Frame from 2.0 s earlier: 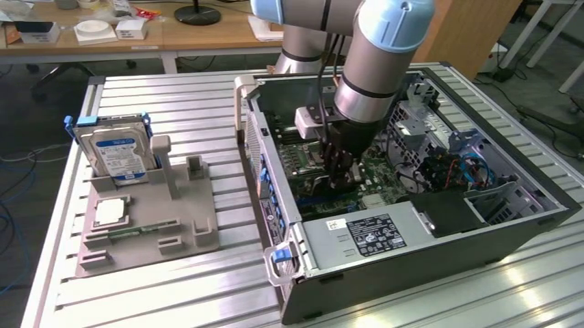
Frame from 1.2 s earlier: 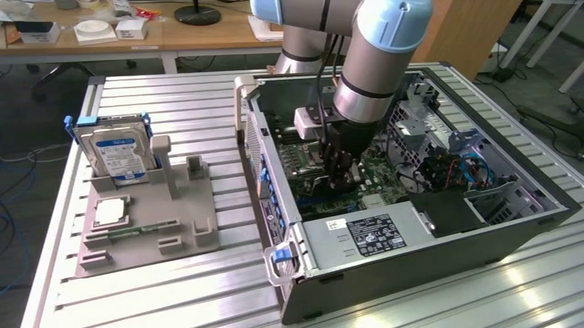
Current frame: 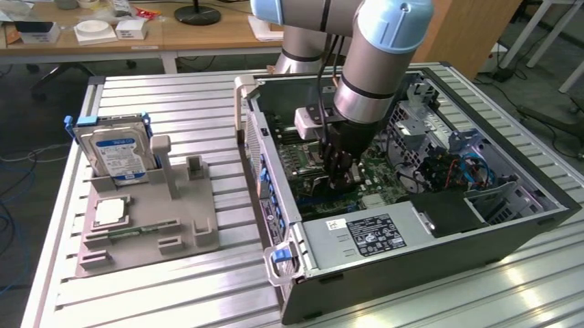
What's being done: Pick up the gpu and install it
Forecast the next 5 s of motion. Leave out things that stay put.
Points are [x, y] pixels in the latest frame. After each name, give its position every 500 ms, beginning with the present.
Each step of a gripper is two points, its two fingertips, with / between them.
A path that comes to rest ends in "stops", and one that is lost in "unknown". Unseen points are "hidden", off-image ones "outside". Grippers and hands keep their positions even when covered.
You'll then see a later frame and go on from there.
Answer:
gripper: [327, 183]/[330, 190] [327, 183]/[330, 190] [326, 185]/[329, 192] [326, 185]/[329, 192] [325, 185]/[329, 192] [325, 181]/[330, 191] [327, 176]/[332, 186] [329, 170]/[334, 181] [331, 172]/[333, 176] stops

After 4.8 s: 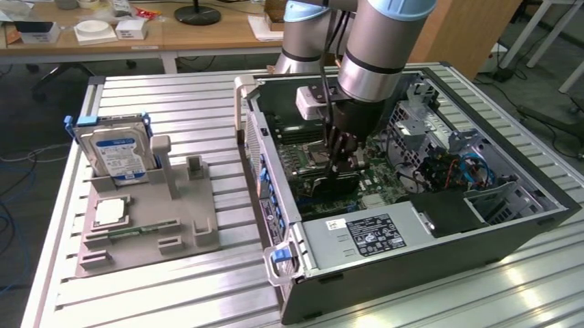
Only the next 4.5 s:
gripper: [332, 174]/[332, 174] [332, 174]/[332, 174] [332, 174]/[332, 174] [333, 170]/[333, 170] [331, 168]/[331, 169] [323, 169]/[323, 169] [314, 169]/[314, 169] [306, 169]/[306, 169] [298, 168]/[298, 168] [295, 167]/[295, 167]

